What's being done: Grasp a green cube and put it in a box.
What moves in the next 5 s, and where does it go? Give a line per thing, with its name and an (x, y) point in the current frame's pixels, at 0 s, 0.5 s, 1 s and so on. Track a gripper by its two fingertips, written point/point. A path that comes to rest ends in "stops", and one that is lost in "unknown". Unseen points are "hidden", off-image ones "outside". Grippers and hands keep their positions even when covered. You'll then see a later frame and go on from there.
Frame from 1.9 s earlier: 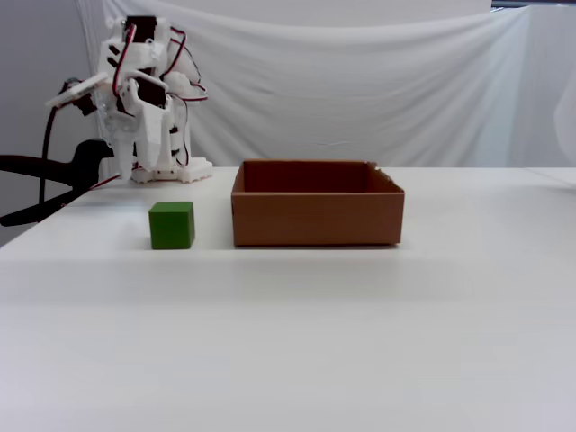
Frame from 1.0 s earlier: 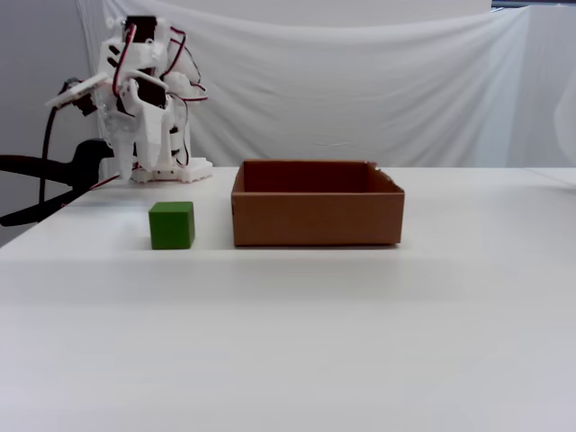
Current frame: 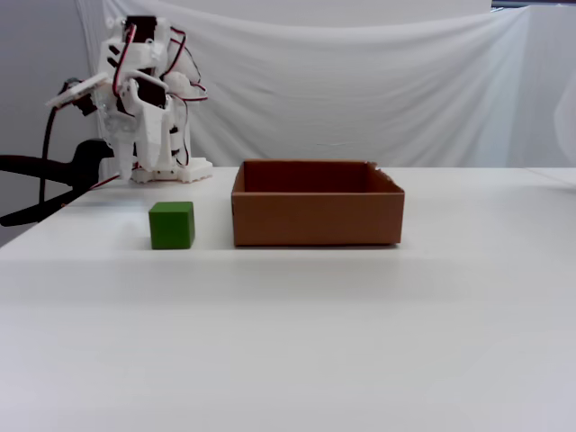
white gripper: (127, 178)/(149, 170) (121, 185)/(143, 179) (119, 174)/(151, 166) (122, 171)/(166, 163) (125, 168)/(178, 162) (130, 169)/(188, 167) (134, 180)/(198, 178) (143, 205)/(208, 202) (150, 217)/(217, 215) (154, 224)/(217, 225) (154, 224)/(207, 227)

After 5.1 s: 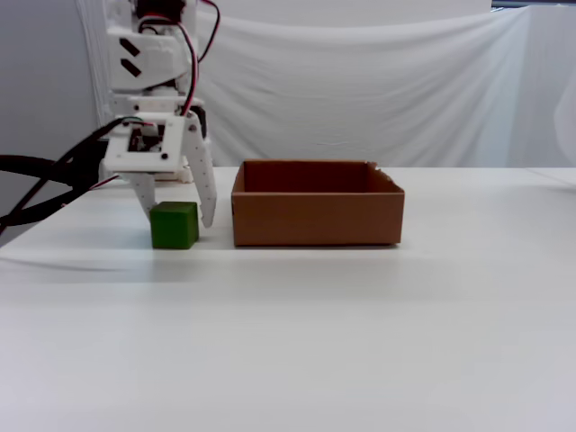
green cube: (174, 225) (174, 225) (171, 225) (183, 176) (234, 141) (275, 146) (306, 164) (310, 193) (314, 199) stops
white gripper: (154, 224)/(206, 227) (153, 224)/(202, 227) (151, 224)/(198, 228) (162, 178)/(209, 180) (214, 146)/(258, 143) (255, 152)/(296, 145) (284, 169)/(323, 160) (288, 197)/(325, 190) (292, 203)/(329, 197) (246, 172)/(287, 169) (187, 134)/(234, 134)

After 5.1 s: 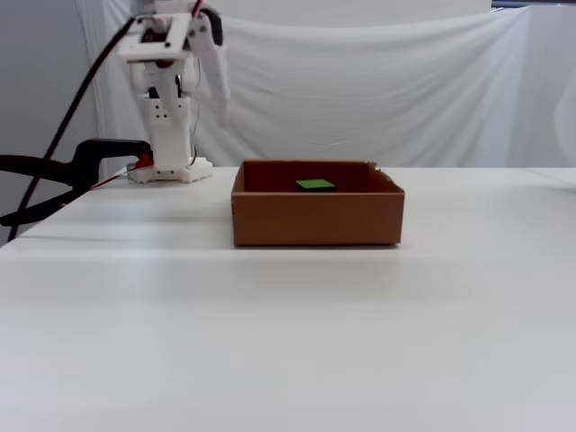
white gripper: (176, 126)/(223, 127) (154, 157)/(188, 157) (143, 175)/(172, 173) (137, 185)/(166, 182) stops

